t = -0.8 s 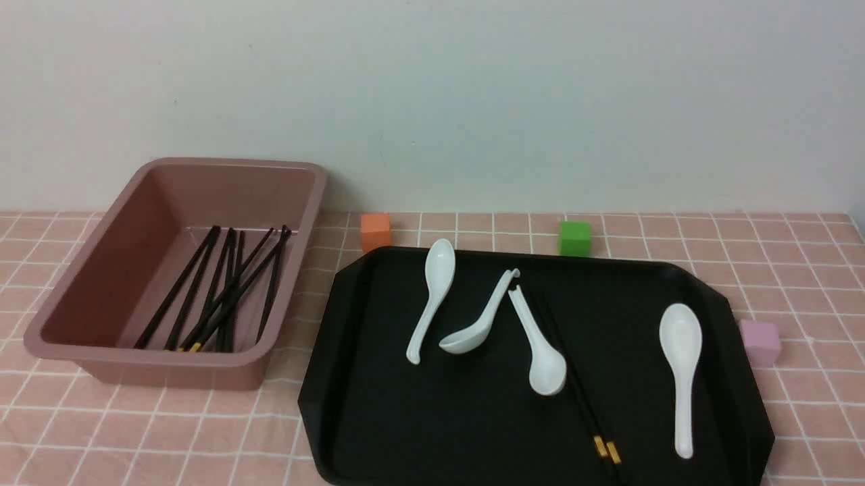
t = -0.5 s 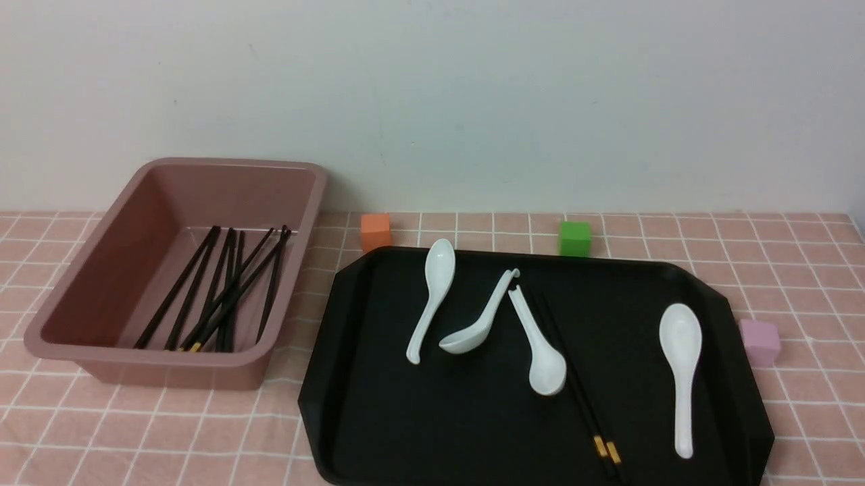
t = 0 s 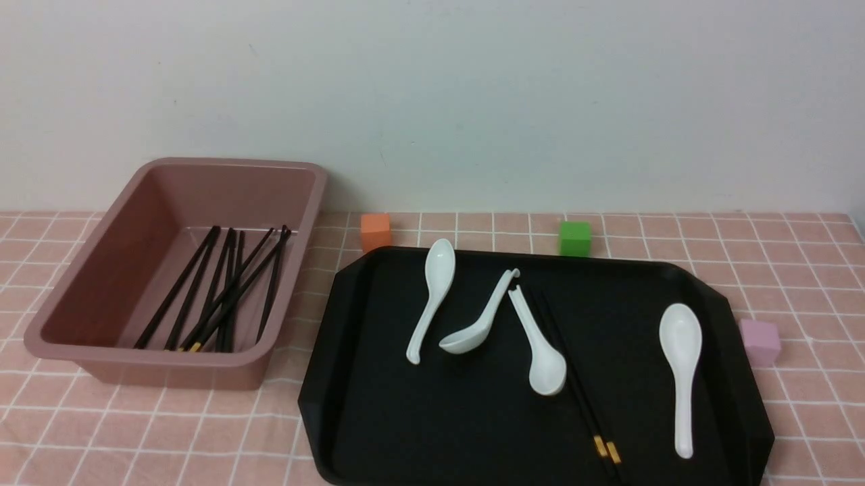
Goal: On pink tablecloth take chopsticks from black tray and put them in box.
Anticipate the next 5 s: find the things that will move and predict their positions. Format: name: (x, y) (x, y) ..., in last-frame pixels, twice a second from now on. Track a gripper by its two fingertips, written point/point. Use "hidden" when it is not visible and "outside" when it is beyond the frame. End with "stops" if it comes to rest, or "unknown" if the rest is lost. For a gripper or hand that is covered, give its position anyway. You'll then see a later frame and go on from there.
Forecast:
black chopsticks with gold bands: (577, 383) (577, 383) (577, 383) (577, 383) (577, 383) (577, 383) (575, 384) (475, 301) (351, 195) (220, 154) (221, 249)
white ceramic spoon: (539, 347) (539, 347) (539, 347) (539, 347) (539, 347) (539, 347) (538, 345) (531, 347) (522, 352) stops
robot's right gripper: outside outside outside (862, 472)/outside (588, 421)/(602, 417) (578, 442)/(623, 430) (580, 448)/(610, 441) (622, 440)/(638, 434) (420, 282)/(438, 278) (220, 222)/(244, 218) (224, 159)/(274, 143)

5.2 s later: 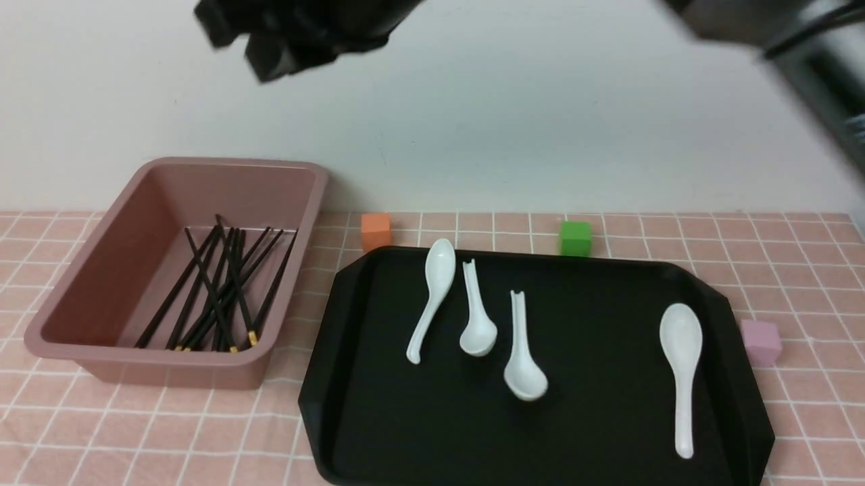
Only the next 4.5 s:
robot's right gripper: (253, 62)/(276, 57) (611, 294)/(611, 294) (744, 409)/(745, 409) outside outside stops

